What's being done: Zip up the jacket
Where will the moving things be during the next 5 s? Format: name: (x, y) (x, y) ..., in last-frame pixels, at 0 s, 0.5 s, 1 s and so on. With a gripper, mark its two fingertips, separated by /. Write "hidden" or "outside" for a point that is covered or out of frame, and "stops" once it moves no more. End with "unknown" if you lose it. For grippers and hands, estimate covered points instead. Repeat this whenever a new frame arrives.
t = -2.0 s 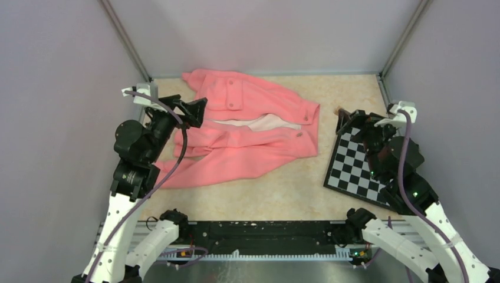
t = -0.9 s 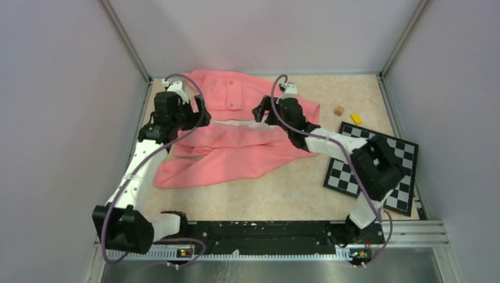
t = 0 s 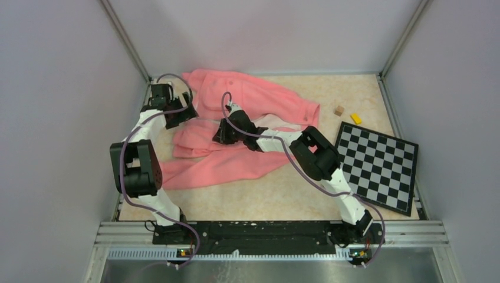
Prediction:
pink jacket: (235, 132) (231, 140) (230, 146) (230, 146) (240, 144) stops
robot's left gripper: (179, 123)/(197, 115) (184, 128)/(200, 121) (184, 126)/(201, 118) (190, 127)/(204, 120) (209, 113)/(220, 107) (196, 115)/(211, 110) (202, 119)/(210, 116) (212, 114)/(212, 114) (216, 105)/(216, 105) (217, 107)/(217, 107) (214, 107)/(219, 107)
robot's right gripper: (213, 141)/(215, 141) (208, 156)/(209, 156) (220, 132)/(227, 130) (252, 125)/(256, 125) (270, 128)/(272, 130) (245, 111)/(250, 110) (231, 108)/(236, 106) (226, 115)/(230, 111) (219, 116)/(223, 112) (217, 117)/(221, 114) (218, 115)/(218, 115)

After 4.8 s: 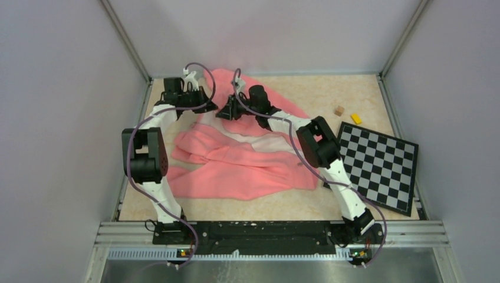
robot's left gripper: (217, 107)/(217, 107) (198, 109)/(215, 105) (187, 128)/(200, 123) (198, 134)/(199, 133) (207, 149)/(214, 146) (196, 144)/(212, 135) (198, 121)/(214, 116) (224, 140)/(229, 140) (208, 137)/(227, 136) (197, 132)/(214, 126) (222, 159)/(237, 155)

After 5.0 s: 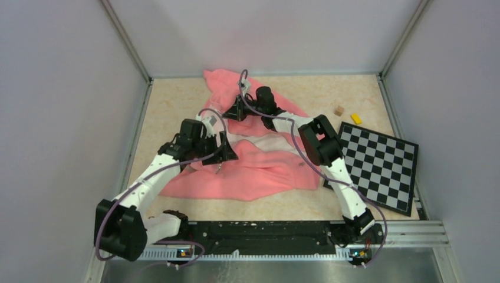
robot's left gripper: (221, 160)/(237, 157) (203, 134)/(224, 138) (193, 142)/(207, 153) (199, 149)/(207, 168) (205, 152)/(210, 171) (209, 165)/(210, 169) (212, 150)/(212, 150) (219, 136)/(219, 136) (223, 139)/(223, 139) stops
robot's right gripper: (223, 116)/(223, 116) (223, 117)/(223, 117) (223, 117)/(223, 117) (223, 118)/(223, 118) (223, 118)/(223, 118) (223, 118)/(223, 118) (225, 120)/(225, 120) (228, 124)/(228, 124) (230, 130)/(230, 130) (230, 134)/(230, 134) (230, 139)/(230, 139)

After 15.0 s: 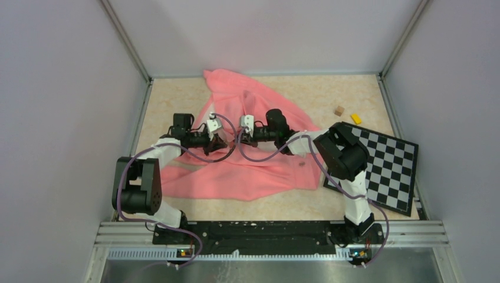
robot's right gripper: (233, 141)/(233, 141) (232, 141)/(232, 141) (232, 141)/(232, 141) (229, 141)/(229, 141) (228, 144)/(228, 144) (229, 148)/(229, 148) (229, 150)/(230, 144) (236, 145)/(237, 133) (229, 143)/(228, 135) stops

